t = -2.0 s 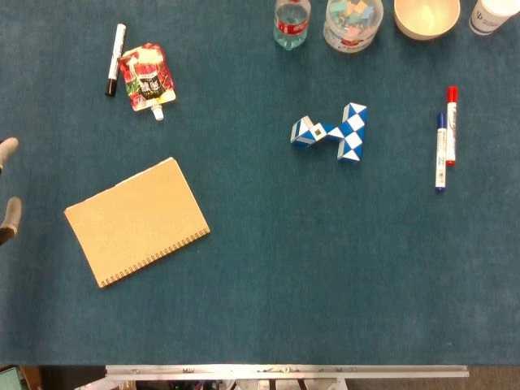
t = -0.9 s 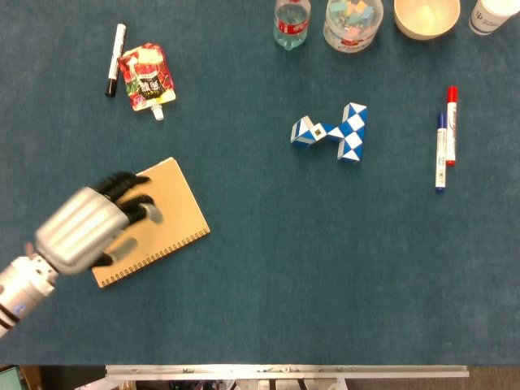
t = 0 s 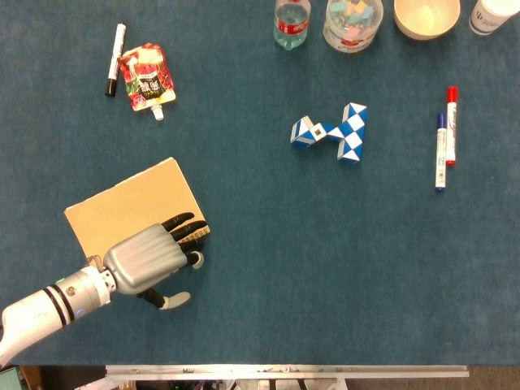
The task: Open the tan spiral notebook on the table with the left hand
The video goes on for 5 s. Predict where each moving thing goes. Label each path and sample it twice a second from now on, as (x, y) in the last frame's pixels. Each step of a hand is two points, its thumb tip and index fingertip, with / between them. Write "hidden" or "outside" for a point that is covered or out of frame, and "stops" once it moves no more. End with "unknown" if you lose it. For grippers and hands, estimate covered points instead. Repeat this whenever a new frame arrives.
tan spiral notebook: (136, 222) (136, 221) (117, 211) (104, 204) (104, 204) (104, 204) (115, 208) (133, 212) (141, 213) stops
left robot hand: (188, 295)/(196, 266) (189, 285)/(193, 258) (177, 253)/(177, 226) (143, 222)/(137, 196) (81, 213)/(68, 189) (63, 224)/(46, 204) (80, 242)/(63, 224) (103, 246)/(99, 217) (99, 233)/(123, 199) (93, 226)/(133, 195) (84, 232)/(123, 201)

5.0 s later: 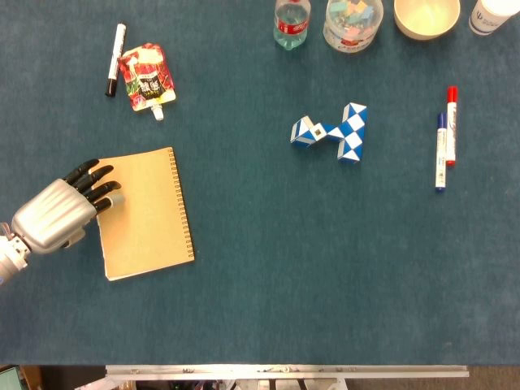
tan spiral notebook: (141, 213) (141, 213) (142, 212) (158, 206) (170, 200) (156, 204) (118, 209) (99, 209) (107, 216) (127, 227) (140, 232)
left robot hand: (84, 232)/(123, 201) (93, 236)/(131, 202) (104, 233)/(139, 200) (122, 232)/(157, 199) (136, 223)/(164, 206) (123, 225)/(137, 220) (85, 220)/(97, 213) (107, 211)/(114, 208) (152, 231)/(163, 230) (189, 253)/(205, 249) (214, 269)/(241, 252)

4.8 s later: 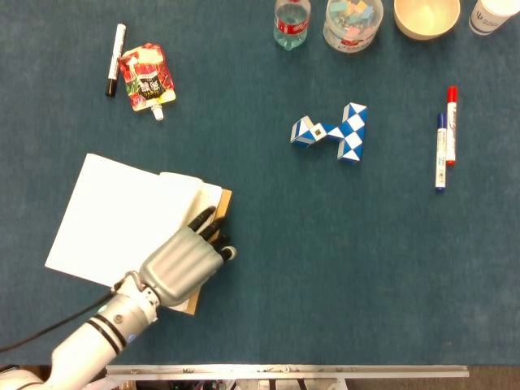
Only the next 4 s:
left robot hand: (211, 263)/(232, 257) (218, 279)/(256, 244) (225, 293)/(266, 254) (186, 255)/(225, 213) (132, 211)/(163, 158) (152, 260)/(186, 223) (158, 262)/(194, 221) (97, 193)/(117, 136) (24, 196)/(17, 134)

